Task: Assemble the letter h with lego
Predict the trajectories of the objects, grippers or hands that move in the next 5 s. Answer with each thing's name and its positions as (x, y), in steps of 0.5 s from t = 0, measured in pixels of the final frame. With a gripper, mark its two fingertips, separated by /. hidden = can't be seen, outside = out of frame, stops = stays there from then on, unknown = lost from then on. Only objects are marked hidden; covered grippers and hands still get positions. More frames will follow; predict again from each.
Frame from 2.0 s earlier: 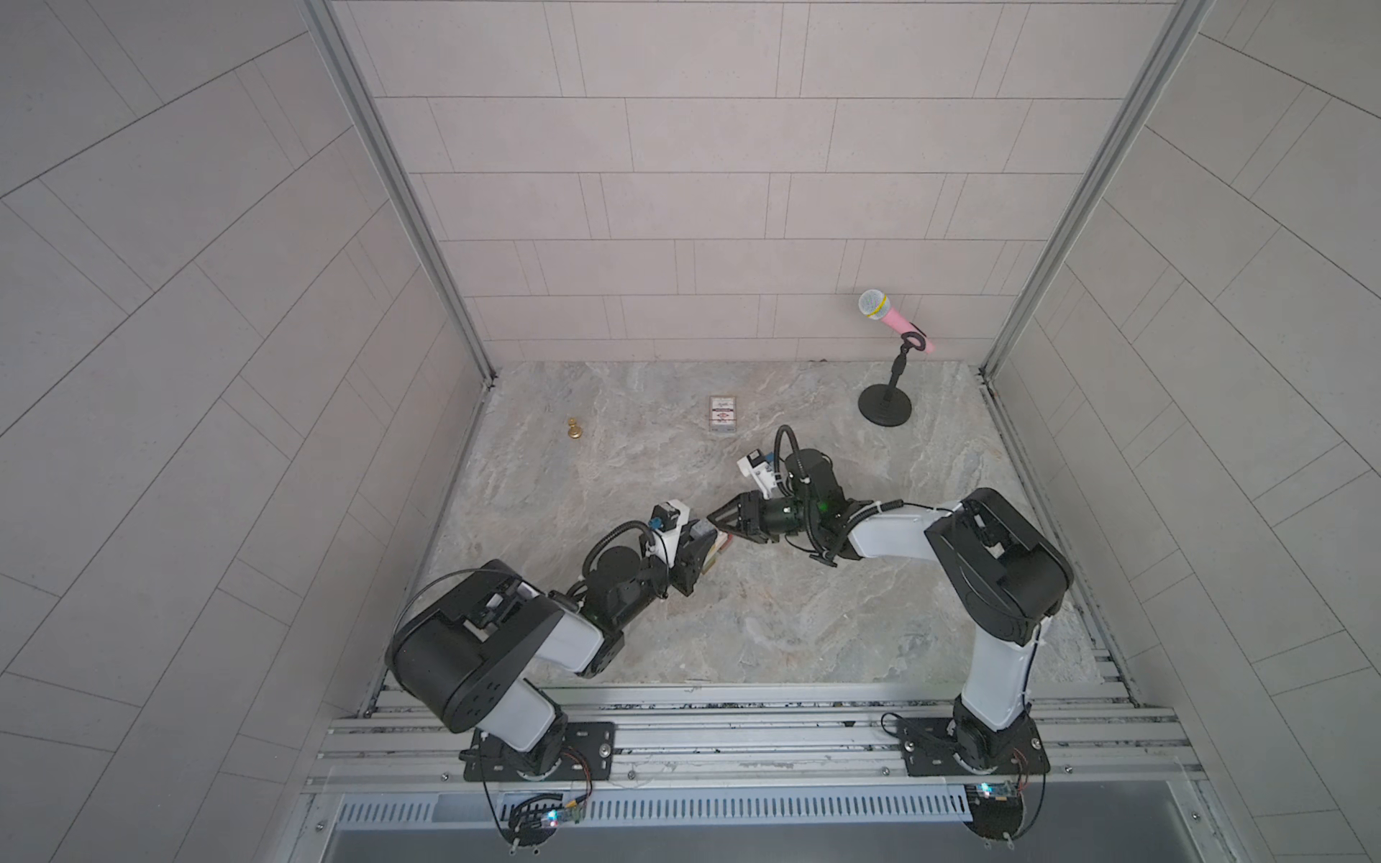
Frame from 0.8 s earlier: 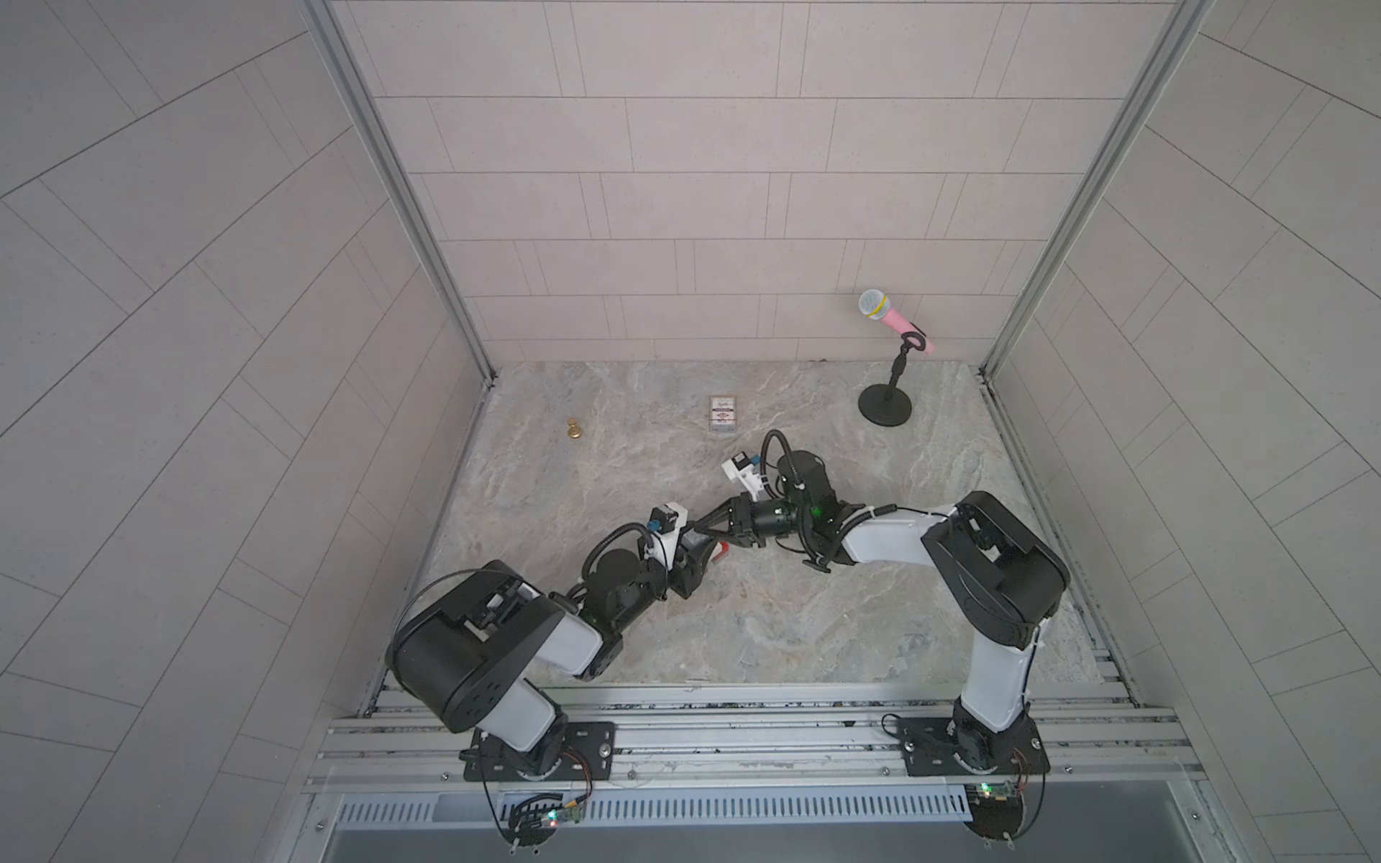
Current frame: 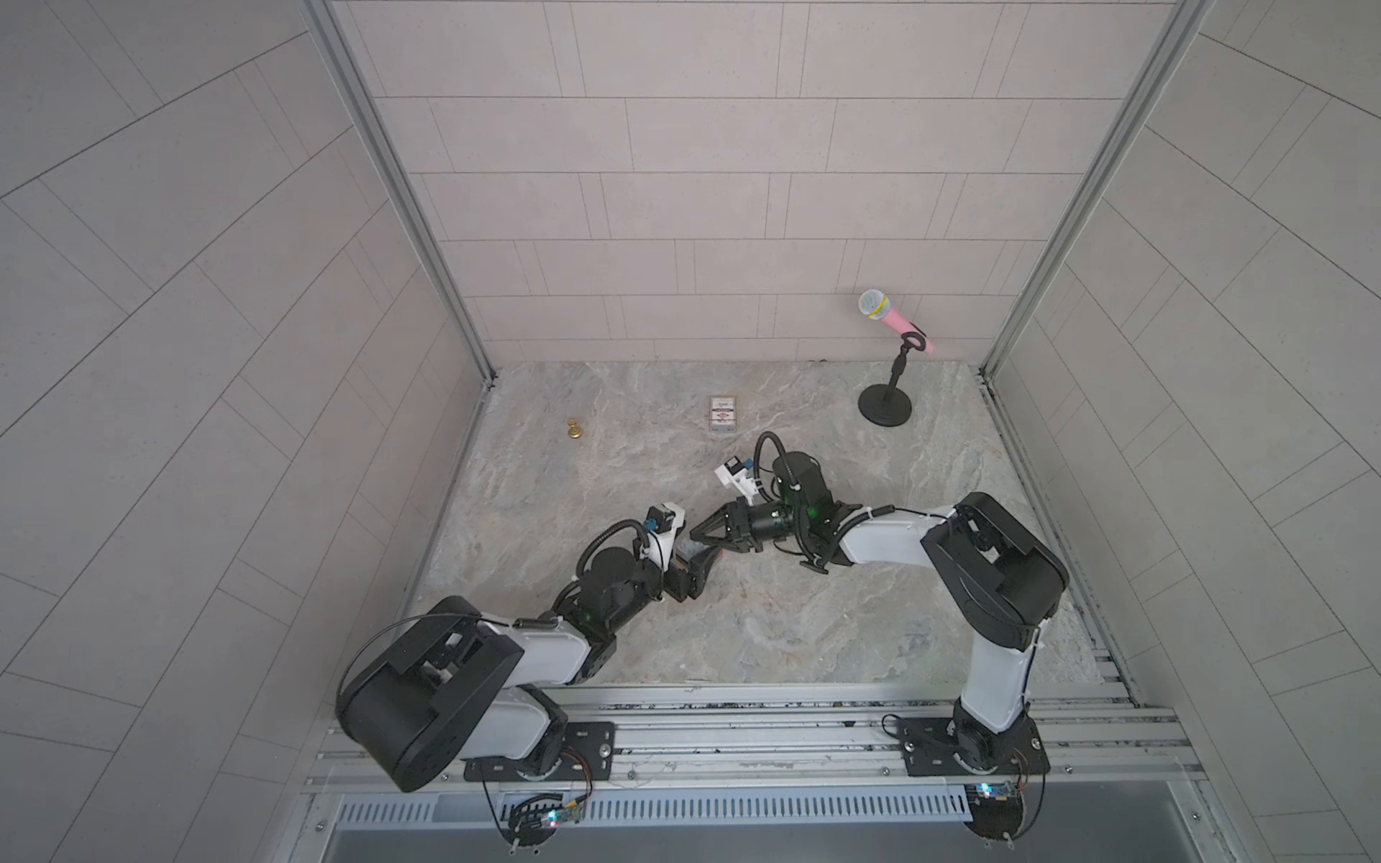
left gripper: (684, 539)/(716, 552) (682, 541)/(716, 554) (685, 539)/(719, 549) (689, 536)/(719, 545) (664, 485)/(692, 495) (665, 516)/(667, 524) (674, 531)/(676, 538) (681, 543)/(683, 549) stops

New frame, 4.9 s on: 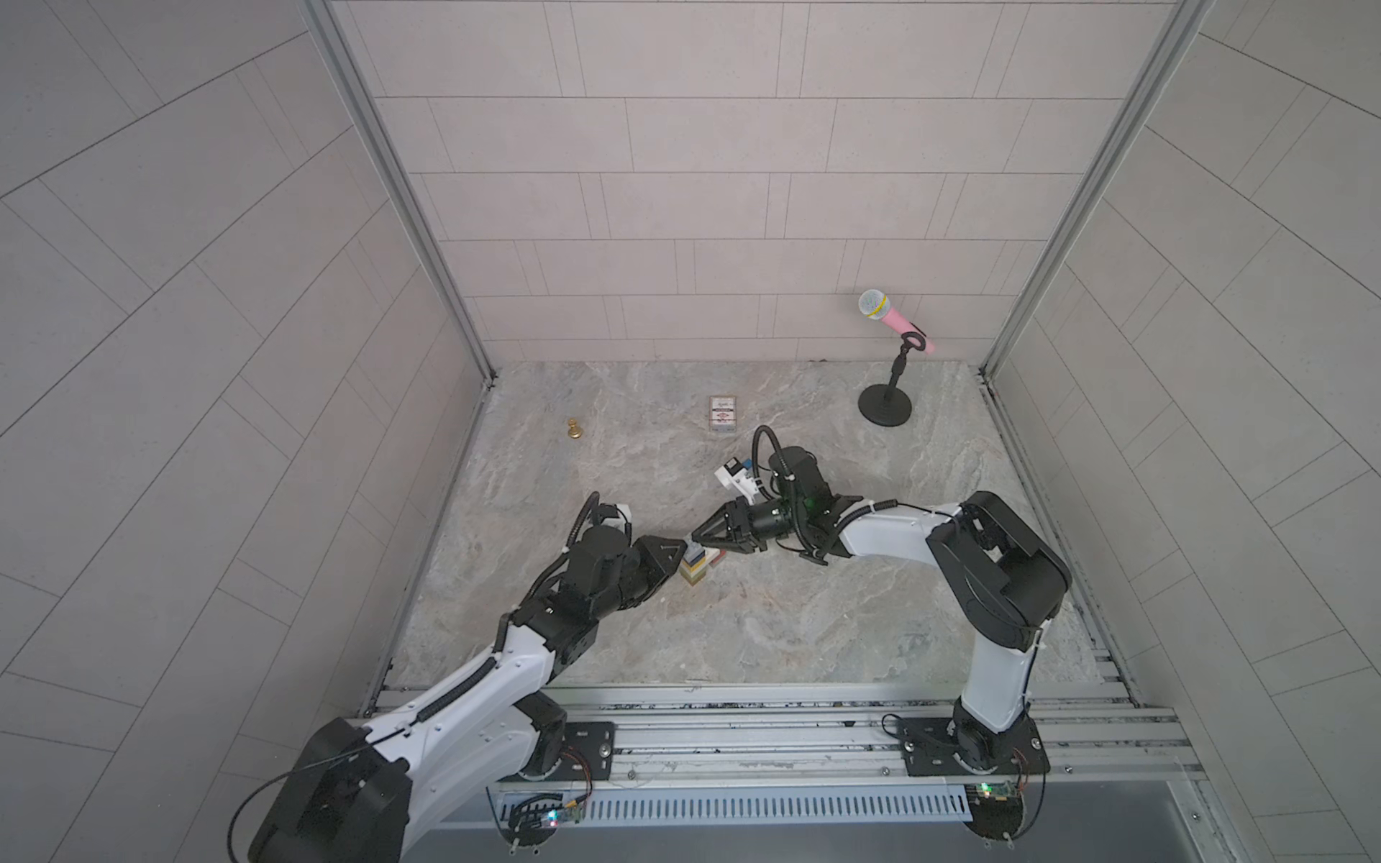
multicolored lego assembly: (697, 559) (702, 553) (708, 547) (717, 546) (723, 546) stops
left gripper: (684, 542)/(686, 548) (689, 535)/(690, 543) (698, 528)/(698, 537) (710, 528)/(710, 536) (719, 531)/(719, 539) (714, 521)/(716, 531) (708, 511)/(710, 524) (714, 552)/(708, 567) (719, 552)/(710, 567) (722, 540)/(715, 555) (725, 526)/(719, 539)
right gripper: (695, 539)/(690, 533) (700, 533)/(697, 526) (708, 527)/(704, 521) (730, 531)/(723, 520) (753, 526)/(744, 513) (764, 545)/(754, 531) stops

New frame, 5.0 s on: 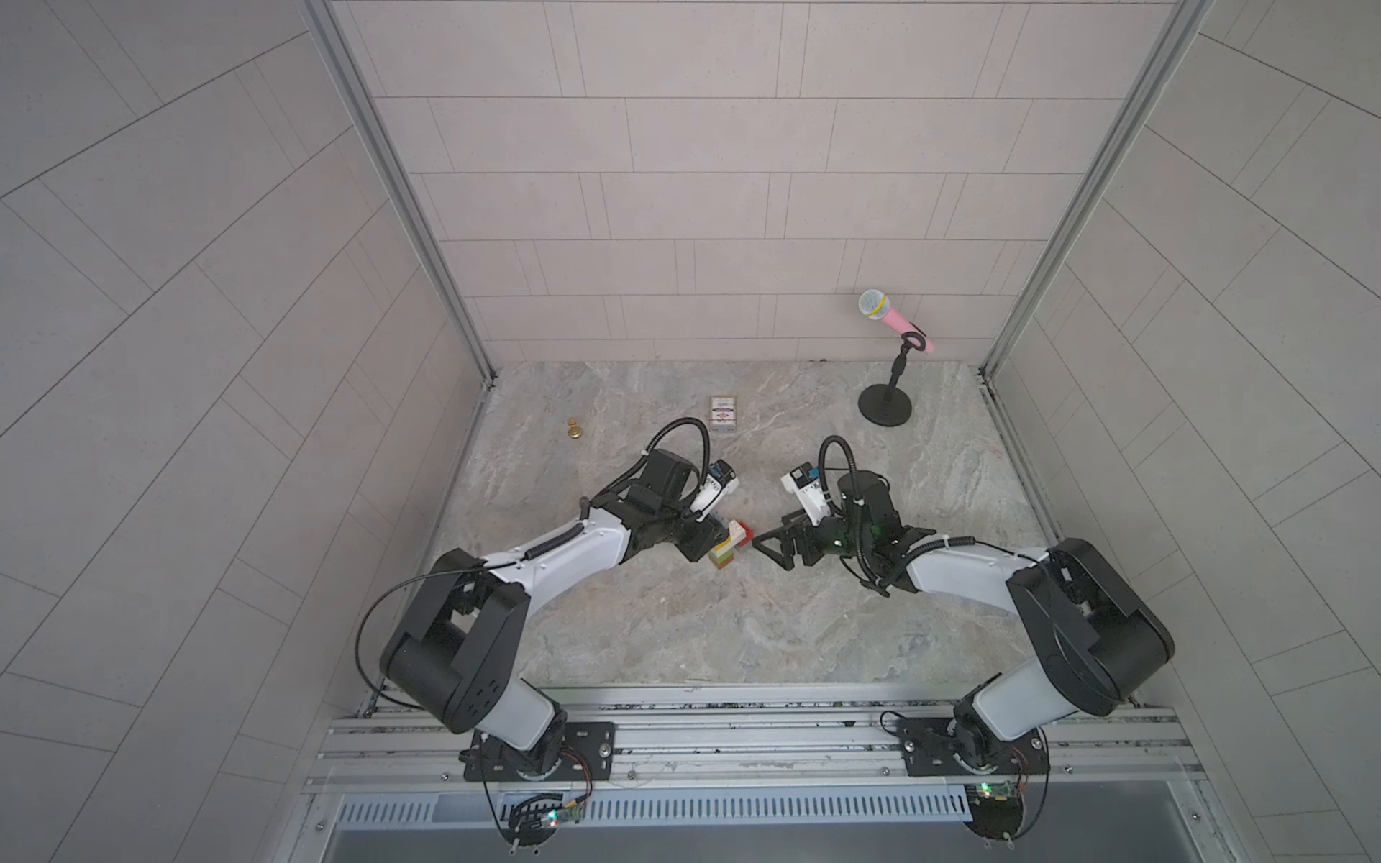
multicolored lego assembly: (727, 539) (745, 541) (773, 552) (772, 546) (768, 542) (766, 542) (765, 542) (764, 542) (760, 542) (752, 543) (747, 544)
left gripper: (725, 526)/(719, 539) (747, 525)/(740, 536) (772, 529)/(765, 539) (770, 520)/(762, 529) (764, 516)/(755, 526) (764, 516)/(753, 526) (752, 490)/(744, 501) (740, 464)/(736, 475) (676, 454)/(675, 472) (614, 452)/(621, 478) (561, 465)/(576, 496)
right gripper: (764, 554)/(753, 542) (793, 533)/(776, 513) (821, 522)/(809, 502) (828, 522)/(816, 502) (829, 522)/(816, 503) (826, 524)/(814, 507) (827, 521)/(817, 506) (829, 518)/(820, 505) (828, 518)/(822, 504) (840, 507)/(837, 484) (865, 506)/(868, 473)

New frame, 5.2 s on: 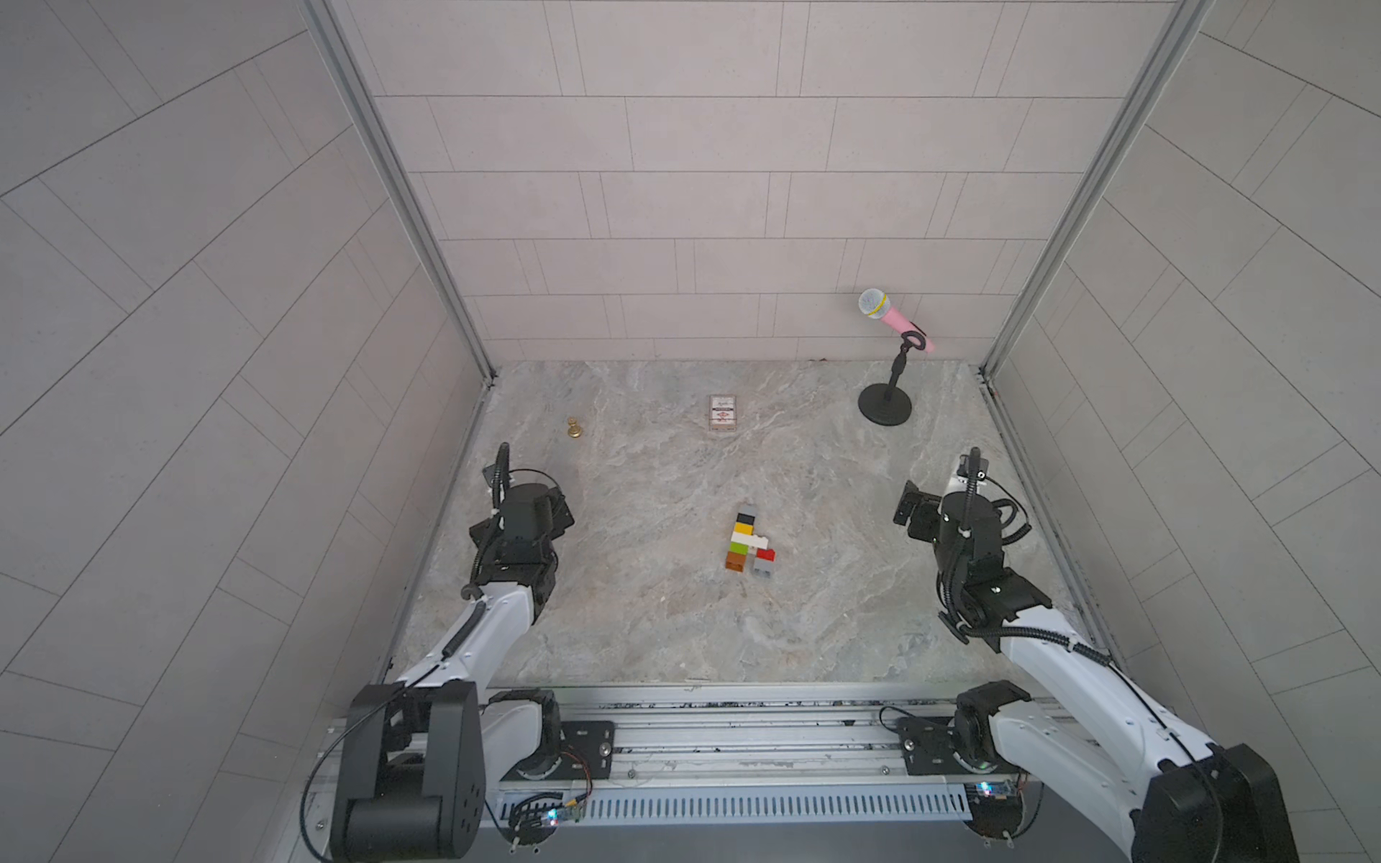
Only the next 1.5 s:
left gripper: (557, 492)/(572, 522) (579, 494)/(591, 526) (586, 484)/(597, 518) (591, 481)/(600, 516)

